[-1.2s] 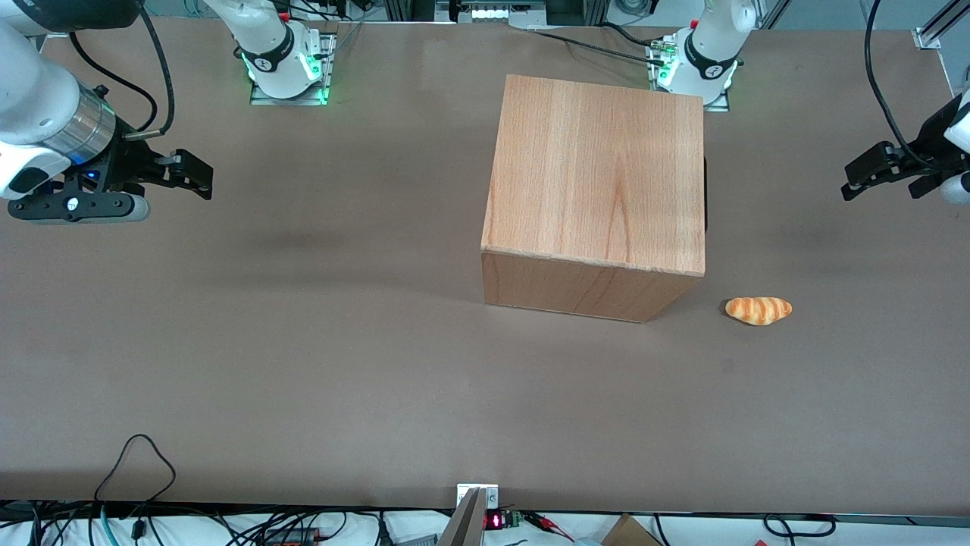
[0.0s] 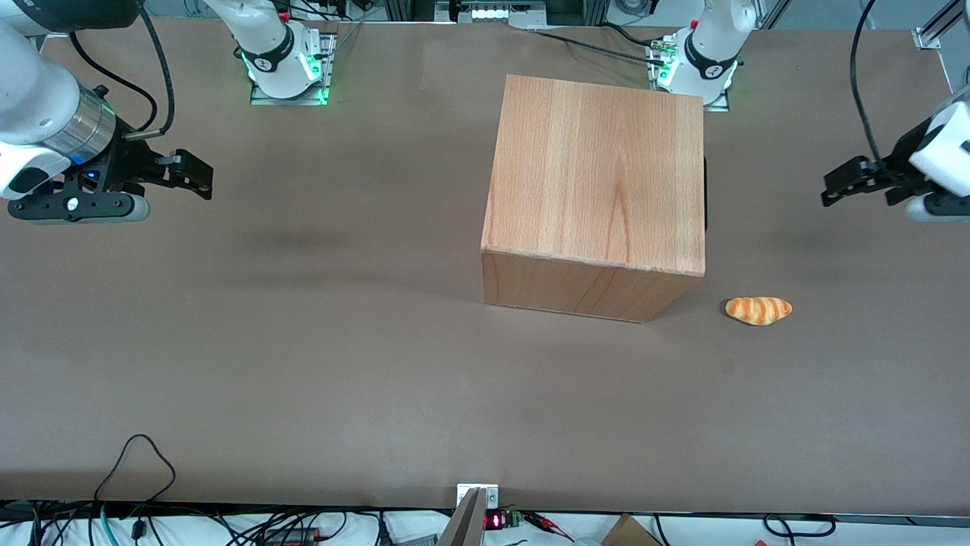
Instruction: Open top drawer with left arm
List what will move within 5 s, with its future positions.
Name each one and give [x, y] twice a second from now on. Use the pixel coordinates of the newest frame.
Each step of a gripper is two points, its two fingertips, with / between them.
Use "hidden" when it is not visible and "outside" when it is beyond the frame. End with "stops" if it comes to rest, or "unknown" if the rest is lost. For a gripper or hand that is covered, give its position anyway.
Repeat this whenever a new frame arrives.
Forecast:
wooden top drawer: [612, 197] [612, 197] [612, 197] [612, 197] [612, 197] [612, 197] [612, 197] [612, 197] [625, 198] [649, 200] [670, 202]
right gripper: [823, 203]/[826, 182] [768, 210]/[773, 191] [731, 212]/[736, 194] [712, 211]/[717, 194] [701, 209]/[706, 192] [700, 207]/[703, 193] [701, 206]/[703, 195] [703, 205]/[703, 197] [714, 211]/[716, 201] [737, 215]/[740, 204] [758, 218]/[761, 208]

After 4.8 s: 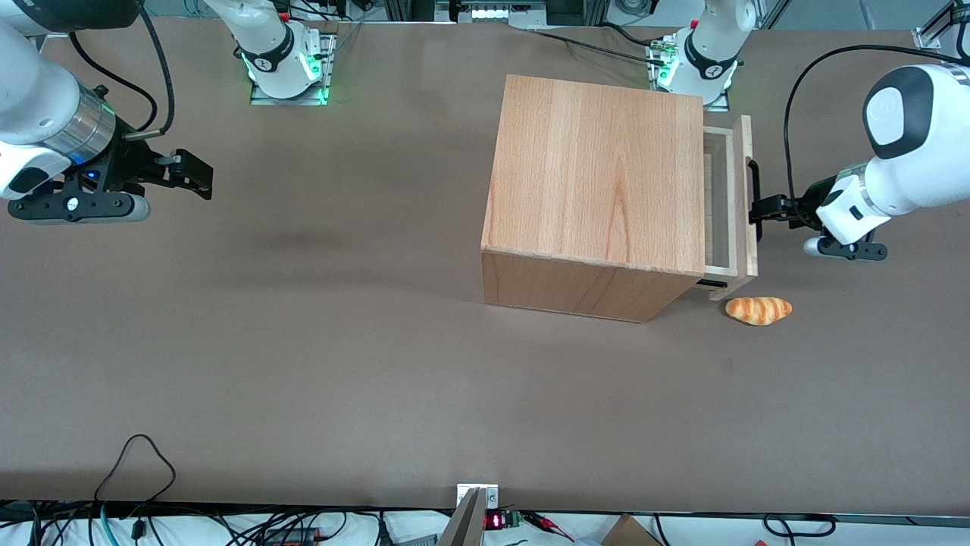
wooden top drawer: [662, 202] [681, 203] [699, 205] [718, 207] [736, 209] [744, 209] stops
right gripper: [750, 217]/[753, 206] [769, 220]/[772, 209] [789, 218]/[790, 209] [809, 221]/[811, 212] [830, 224]/[832, 216] [852, 225]/[857, 214] [877, 221]/[886, 203] [889, 218]/[900, 194] [866, 215]/[874, 190] [864, 186]/[868, 157] [868, 172]/[871, 144]

